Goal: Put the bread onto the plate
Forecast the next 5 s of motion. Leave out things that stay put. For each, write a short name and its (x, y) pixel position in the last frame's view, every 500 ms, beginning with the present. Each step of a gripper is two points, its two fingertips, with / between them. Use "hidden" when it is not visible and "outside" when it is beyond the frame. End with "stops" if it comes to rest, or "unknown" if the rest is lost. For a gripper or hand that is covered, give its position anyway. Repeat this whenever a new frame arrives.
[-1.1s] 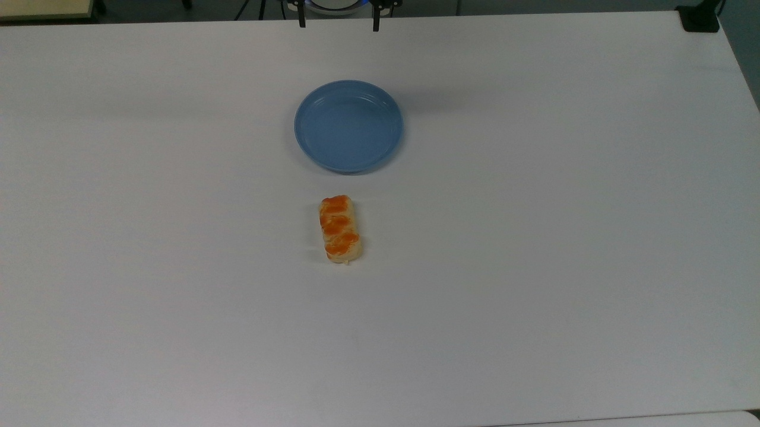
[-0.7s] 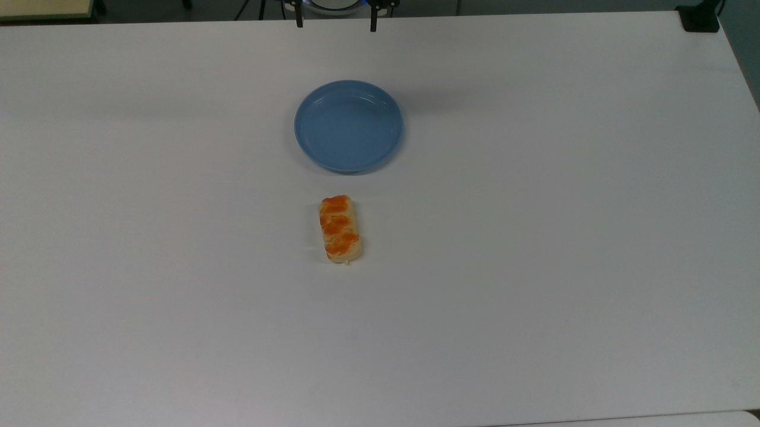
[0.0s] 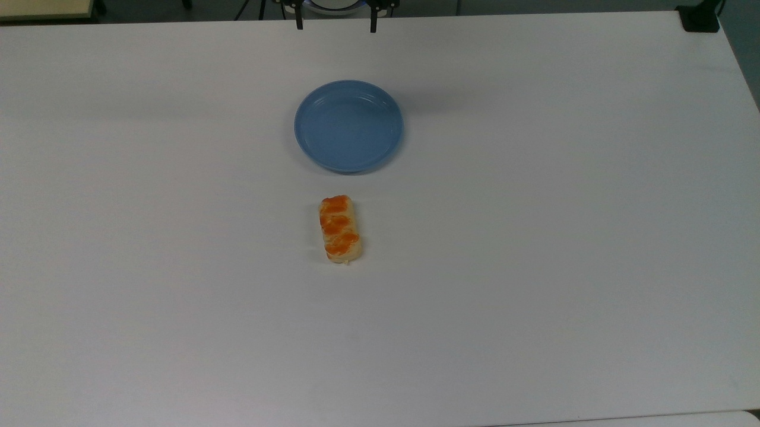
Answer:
golden bread roll: (340, 229) (340, 229) (340, 229) (340, 230) (340, 233) (340, 234) (339, 234) (338, 234) (335, 221) (332, 150) (359, 108)
black two-finger gripper: (299, 28)/(373, 31) (287, 70)/(359, 71) (287, 179)/(351, 180) (293, 215)/(353, 214) (299, 231)/(357, 229) (303, 232)/(360, 231) (316, 235)/(359, 233) (324, 233)/(351, 232) (322, 218)/(348, 219) (319, 145)/(346, 146) (346, 103)/(370, 101)

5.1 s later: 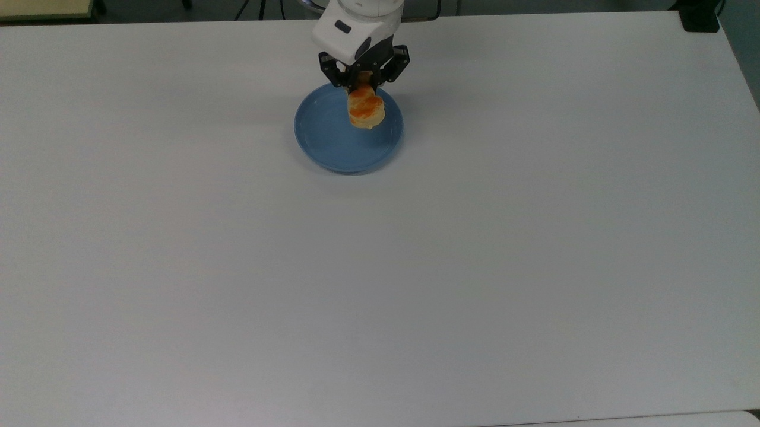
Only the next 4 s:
golden bread roll: (365, 98) (365, 113) (360, 124) stops
black two-finger gripper: (351, 94)/(375, 91) (351, 108)/(375, 107) (344, 121)/(373, 120) (333, 128)/(376, 127) (327, 118)/(384, 117) (314, 74)/(380, 75) (302, 34)/(375, 38) stops

